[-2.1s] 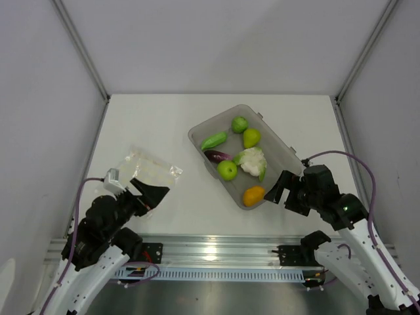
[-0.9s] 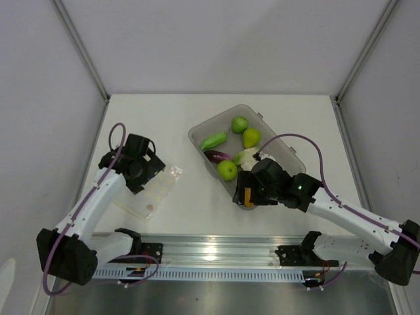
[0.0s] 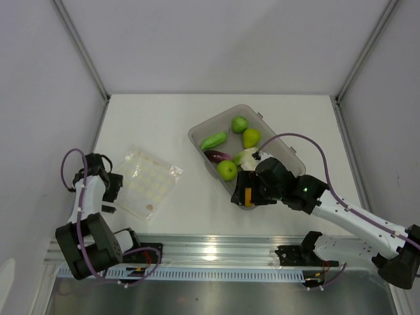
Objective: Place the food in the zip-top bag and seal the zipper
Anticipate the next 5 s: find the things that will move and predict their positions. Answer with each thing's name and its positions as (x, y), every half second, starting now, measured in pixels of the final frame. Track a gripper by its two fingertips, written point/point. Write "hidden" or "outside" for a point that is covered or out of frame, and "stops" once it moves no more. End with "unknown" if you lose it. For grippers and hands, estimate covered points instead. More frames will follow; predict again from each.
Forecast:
clear dotted zip-top bag: (143, 183) (143, 183) (143, 179) (145, 172) (149, 166) (149, 175) (158, 186) (161, 192) (159, 191) (159, 187) (156, 179)
robot's left gripper: (114, 210)/(120, 188) (115, 209)/(119, 192) (116, 205)/(118, 195) (119, 185)/(119, 185) (129, 163)/(129, 163) (138, 162)/(138, 162) (139, 172)/(139, 172) (137, 174)/(137, 174) (138, 176)/(138, 176) stops
robot's right gripper: (232, 200)/(253, 199) (231, 199)/(252, 198) (233, 198)/(254, 198) (233, 198)/(254, 198) (218, 195)/(240, 192) (180, 180)/(201, 175) (155, 184)/(174, 176) (145, 191)/(162, 182) (143, 197)/(158, 189) (145, 199)/(159, 192) (156, 195)/(156, 195)

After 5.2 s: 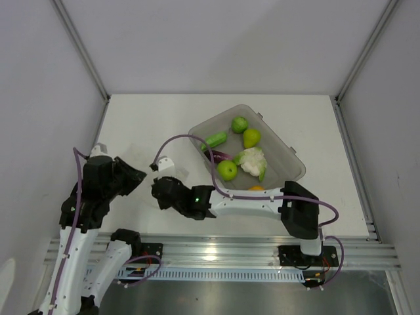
clear dotted zip-top bag: (156, 177) (161, 172) (166, 167) (168, 164) (160, 161) (150, 160) (148, 171) (146, 176) (157, 185) (161, 183) (163, 182)
robot's left gripper: (141, 177)/(145, 173) (130, 172)/(148, 163) (131, 179)/(148, 171) (138, 174)/(154, 166) (145, 173)/(145, 173) (131, 163)/(131, 163) (138, 172)/(138, 172) (129, 160)/(129, 160) (153, 176)/(153, 176) (158, 173)/(158, 173) (159, 172)/(159, 172)
robot's right gripper: (159, 194)/(159, 194) (166, 181)/(166, 181) (169, 167)/(169, 167) (165, 174)/(165, 174) (168, 161)/(168, 161) (176, 161)/(176, 161) (175, 180)/(175, 180) (153, 185)/(153, 185) (186, 185)/(186, 185) (183, 182)/(196, 180) (182, 170)/(204, 166)

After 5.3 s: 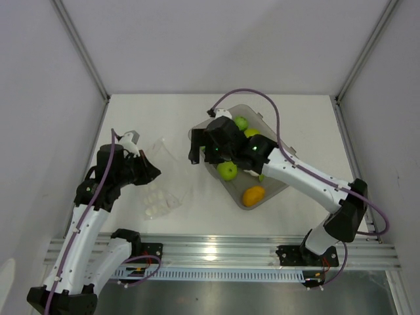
robot's left gripper: (159, 172)/(159, 172) (162, 171)/(162, 171) (165, 173)/(165, 173) (166, 174)/(166, 174) (167, 174)/(167, 174) (170, 173)/(170, 173) stops
robot's right gripper: (191, 156)/(214, 154) (244, 154)/(267, 159) (248, 178)/(271, 181) (245, 164)/(266, 168) (238, 165)/(260, 162) (245, 164)/(266, 158) (242, 166)/(263, 158) (220, 143)/(238, 136) (214, 154)/(227, 145) (216, 164)/(228, 154) (220, 159)/(224, 157)

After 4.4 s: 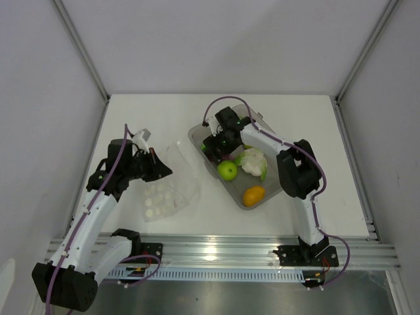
clear dotted zip-top bag: (171, 184) (171, 184) (171, 184) (171, 184) (171, 184) (172, 184) (178, 184) (180, 187) (177, 189) stops
purple eggplant: (220, 157) (220, 154) (223, 142) (207, 144) (195, 167) (188, 178) (181, 169) (177, 174) (171, 196) (168, 205) (168, 205)
green apple: (227, 170) (229, 173) (237, 183) (238, 184) (236, 181) stops
robot's right gripper: (215, 161)/(227, 151) (219, 161)/(225, 156) (221, 147)/(227, 143) (203, 148)/(210, 146) (191, 179)/(197, 176) (185, 183)/(192, 182) (174, 169)/(182, 169) (173, 172)/(182, 171) (175, 172)/(193, 169) (218, 138)/(240, 140) (241, 149)/(265, 150)

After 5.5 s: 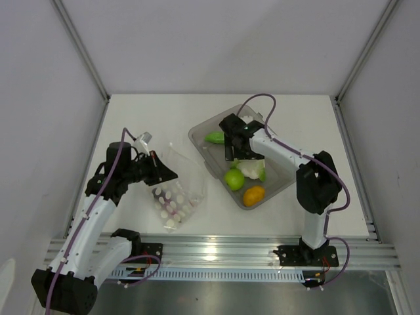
purple eggplant: (168, 205) (168, 205) (168, 205) (168, 205) (168, 205) (168, 205) (167, 206) (161, 210) (157, 209) (158, 203) (160, 201)
white cauliflower: (250, 165) (253, 165) (256, 164) (258, 161) (247, 147) (216, 143) (186, 164) (184, 176) (185, 189) (181, 198) (175, 198)
robot's right gripper: (235, 159)/(257, 158) (239, 161)/(260, 158) (247, 162)/(266, 157) (251, 161)/(267, 157) (247, 145)/(265, 145) (207, 132)/(221, 132) (176, 163)/(189, 160) (172, 170)/(185, 166) (176, 191)/(188, 187) (173, 191)/(190, 187) (193, 159)/(212, 157)

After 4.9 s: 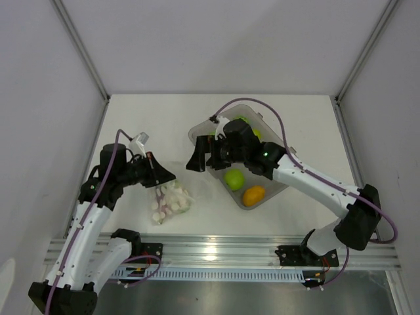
green cucumber: (220, 138) (220, 138) (220, 138) (220, 138) (220, 138) (218, 140) (216, 148) (212, 158) (201, 186) (196, 187) (188, 182)
robot's right gripper: (187, 166)/(206, 163) (223, 140)/(243, 141) (214, 133)/(232, 126) (219, 140)/(233, 128) (217, 146)/(228, 134) (219, 144)/(225, 139) (224, 140)/(232, 136) (210, 167)/(219, 164) (200, 190)/(209, 186) (194, 190)/(204, 187) (183, 183)/(194, 179)

